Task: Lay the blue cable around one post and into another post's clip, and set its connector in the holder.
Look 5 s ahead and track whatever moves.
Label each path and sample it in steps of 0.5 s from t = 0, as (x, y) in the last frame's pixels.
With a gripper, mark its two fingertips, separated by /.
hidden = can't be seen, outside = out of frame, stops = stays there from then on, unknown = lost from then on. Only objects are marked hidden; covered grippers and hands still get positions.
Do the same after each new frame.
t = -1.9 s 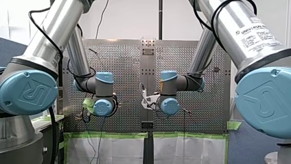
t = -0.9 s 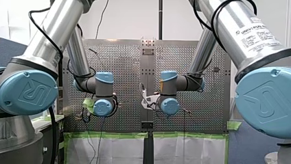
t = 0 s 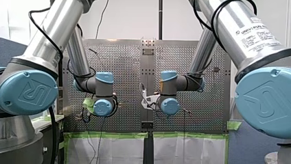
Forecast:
blue cable: (103, 123) (103, 123) (103, 123) (100, 124) (96, 124) (96, 119) (96, 114) (99, 102) (98, 93) (93, 86) (88, 81)
left gripper: (115, 94)/(115, 103) (115, 94)/(115, 103) (115, 94)/(115, 103) (113, 98)/(115, 108) (106, 103)/(109, 112) (107, 98)/(108, 105) (108, 92)/(108, 98) (108, 78)/(108, 84) (107, 64)/(106, 69) (103, 50)/(103, 56) (99, 38)/(98, 44)
right gripper: (156, 93)/(156, 104) (156, 93)/(156, 104) (156, 99)/(156, 108) (156, 99)/(156, 108) (155, 97)/(155, 106) (152, 88)/(152, 96) (148, 79)/(148, 86) (147, 57)/(147, 64) (148, 40)/(148, 47) (147, 39)/(147, 45) (142, 39)/(142, 46)

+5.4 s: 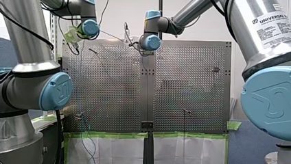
blue cable: (84, 76) (81, 73) (79, 70) (76, 68) (77, 70) (80, 69) (84, 67) (88, 68) (99, 74) (105, 78) (111, 81)
left gripper: (95, 29)/(95, 35) (93, 31)/(92, 37) (89, 33)/(89, 39) (84, 37)/(83, 43) (80, 45)/(80, 50) (84, 48)/(83, 53) (85, 49)/(84, 55) stops
right gripper: (138, 39)/(138, 46) (136, 35)/(136, 41) (135, 32)/(135, 38) (134, 33)/(134, 40) (139, 37)/(139, 43) (146, 44)/(146, 50) (155, 47)/(155, 53) (164, 59)/(164, 65) (170, 78)/(170, 84) (181, 92)/(181, 99) (192, 106)/(192, 112)

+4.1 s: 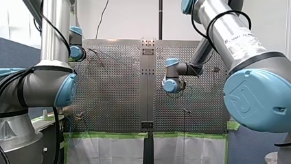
blue cable: (101, 75) (107, 79) (112, 82) (115, 83) (117, 83) (117, 84) (115, 87) (115, 89) (115, 89) stops
right gripper: (171, 82)/(171, 88) (183, 95)/(183, 101) (195, 108)/(195, 115) (204, 113)/(204, 119) (212, 111)/(212, 118) (210, 110)/(210, 116) (199, 109)/(199, 116) (197, 111)/(197, 118) (196, 113)/(196, 120) (196, 114)/(196, 121) (193, 114)/(193, 122)

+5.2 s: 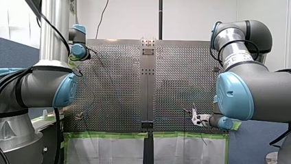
blue cable: (114, 92) (113, 93) (112, 94) (111, 95) (111, 95) (111, 95) (111, 95) (111, 95) (110, 96) stops
left gripper: (90, 53)/(89, 58) (89, 51)/(88, 57) (88, 50)/(87, 56) (88, 49)/(86, 54) (87, 50)/(86, 55) (88, 50)/(86, 54) (88, 49)/(86, 54) (88, 47)/(86, 51) (86, 41)/(84, 44) (85, 38)/(83, 41) (87, 33)/(85, 35)
right gripper: (192, 115)/(192, 122) (189, 114)/(189, 122) (186, 114)/(186, 122) (183, 114)/(184, 121) (182, 114)/(183, 121) stops

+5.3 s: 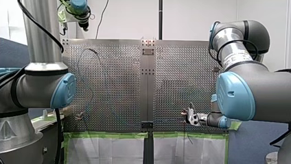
left gripper: (88, 29)/(85, 31) (89, 29)/(86, 30) (90, 35)/(87, 36) (89, 37)/(86, 38) (89, 37)/(86, 39) (89, 37)/(86, 39) (93, 38)/(90, 40) (103, 41)/(101, 42) (110, 56)/(107, 57) (115, 74)/(112, 75) (120, 84)/(117, 85)

